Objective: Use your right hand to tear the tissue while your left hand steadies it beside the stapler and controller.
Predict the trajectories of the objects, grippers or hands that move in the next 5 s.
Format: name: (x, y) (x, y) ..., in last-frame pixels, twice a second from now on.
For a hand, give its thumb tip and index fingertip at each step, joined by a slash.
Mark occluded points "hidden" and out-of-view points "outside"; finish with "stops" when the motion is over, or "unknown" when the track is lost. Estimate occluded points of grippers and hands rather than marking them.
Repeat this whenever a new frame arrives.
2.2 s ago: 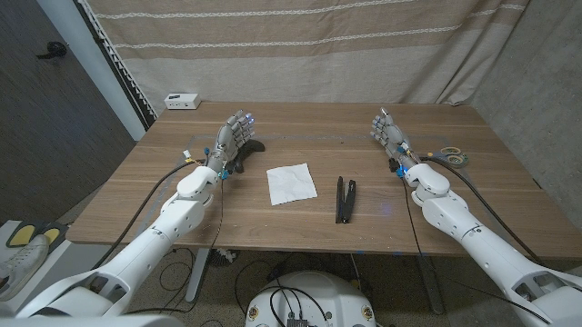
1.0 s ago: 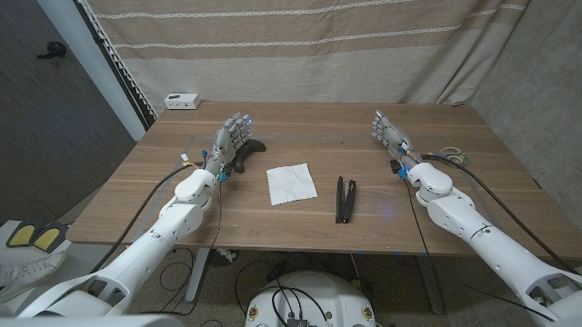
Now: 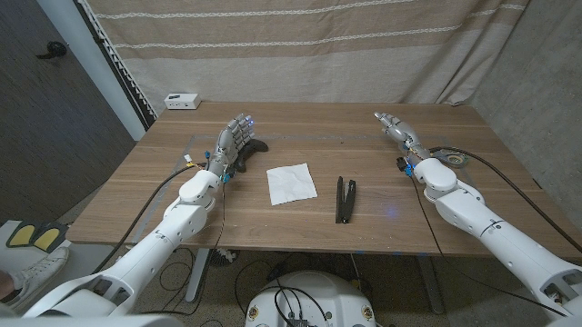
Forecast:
right robot hand: (375, 114)/(382, 116) (375, 115)/(385, 114) (376, 116)/(388, 112) (376, 119)/(390, 111) (376, 121)/(392, 110) (379, 123)/(395, 108) (384, 126)/(398, 110) (389, 130)/(400, 112) (391, 134)/(403, 113) (395, 136)/(405, 116) (394, 138)/(405, 119)

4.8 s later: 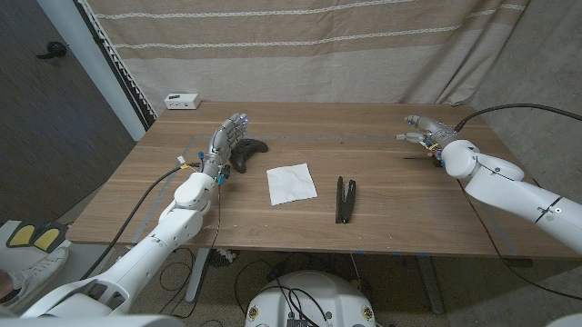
right robot hand: (396, 137)/(406, 118) (395, 139)/(405, 121) (399, 143)/(408, 123) (403, 147)/(411, 126) (407, 150)/(414, 128) (410, 151)/(415, 129) (414, 152)/(414, 132) (417, 153)/(414, 135) (418, 155)/(415, 138) stops

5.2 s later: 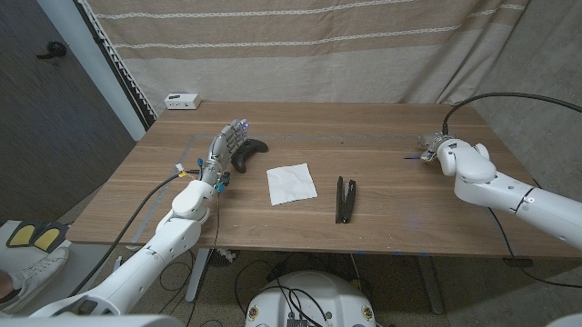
scissors with grey and yellow handles: (439, 158) (439, 158) (439, 158) (439, 158) (439, 158) (437, 158) (436, 157) (432, 156) (426, 154) (417, 148) (411, 142)
right robot hand: (421, 157)/(417, 143) (422, 158)/(418, 146) (422, 160)/(420, 150) (422, 162)/(420, 152) (422, 162)/(421, 152) (421, 161)/(420, 151) (421, 159)/(419, 150) (419, 158)/(416, 149) (417, 156)/(412, 147) (412, 149)/(406, 140) (407, 141)/(401, 133)

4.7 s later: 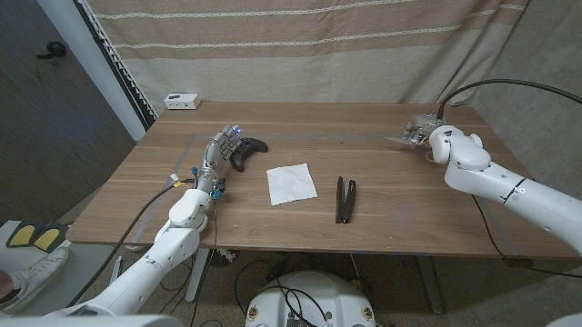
scissors with grey and yellow handles: (415, 145) (409, 140) (402, 135) (396, 131) (391, 126) (387, 120) (385, 115) (386, 109) (391, 104) (396, 101) (396, 101)
left robot hand: (230, 125)/(237, 126) (230, 125)/(238, 126) (231, 125)/(240, 126) (229, 122)/(239, 124) (229, 120)/(239, 122) (230, 117)/(241, 119) (232, 115)/(243, 117) (238, 112)/(249, 114) (244, 109)/(256, 112) (251, 110)/(263, 112) (261, 110)/(270, 112)
right robot hand: (410, 145)/(404, 137) (406, 138)/(399, 131) (399, 133)/(394, 125) (394, 128)/(390, 120) (389, 124)/(387, 113) (385, 119)/(385, 107) (382, 114)/(384, 102) (383, 108)/(387, 96) (388, 103)/(392, 92) (393, 100)/(397, 89) (394, 99)/(397, 89)

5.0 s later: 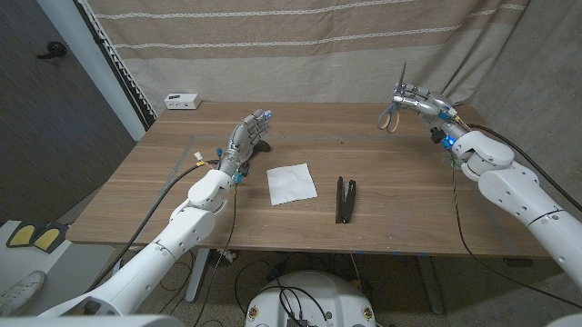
scissors with grey and yellow handles: (396, 101) (393, 99) (390, 98) (387, 97) (383, 97) (380, 96) (377, 95) (376, 95) (373, 96) (369, 97) (366, 98)
left robot hand: (261, 110)/(270, 112) (263, 110)/(272, 112) (266, 111)/(274, 112) (268, 111)/(276, 113) (270, 112)/(278, 113) (279, 113)/(287, 114) (288, 114)/(297, 114) (296, 114)/(306, 114) (306, 114)/(316, 115) (312, 116)/(322, 118) (319, 117)/(330, 119)
right robot hand: (394, 99)/(397, 89) (391, 98)/(394, 88) (389, 96)/(391, 87) (386, 95)/(388, 86) (383, 94)/(385, 85) (381, 93)/(382, 85) (378, 93)/(378, 84) (376, 93)/(376, 84) (374, 93)/(373, 84) (370, 93)/(369, 85) (367, 94)/(366, 87)

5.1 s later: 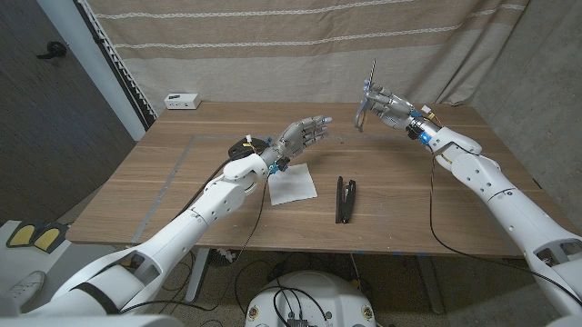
scissors with grey and yellow handles: (366, 98) (364, 99) (362, 100) (360, 102) (358, 103) (356, 104) stops
left robot hand: (321, 117)/(332, 119) (326, 119)/(336, 120) (329, 120)/(340, 121) (333, 121)/(344, 122) (336, 122)/(346, 122) (339, 123)/(348, 123) (343, 124)/(349, 124) (344, 125)/(350, 125) stops
right robot hand: (366, 94)/(366, 87) (365, 95)/(363, 88) (363, 97)/(361, 90) (361, 98)/(358, 91) (360, 99)/(357, 92) (358, 100)/(355, 93) stops

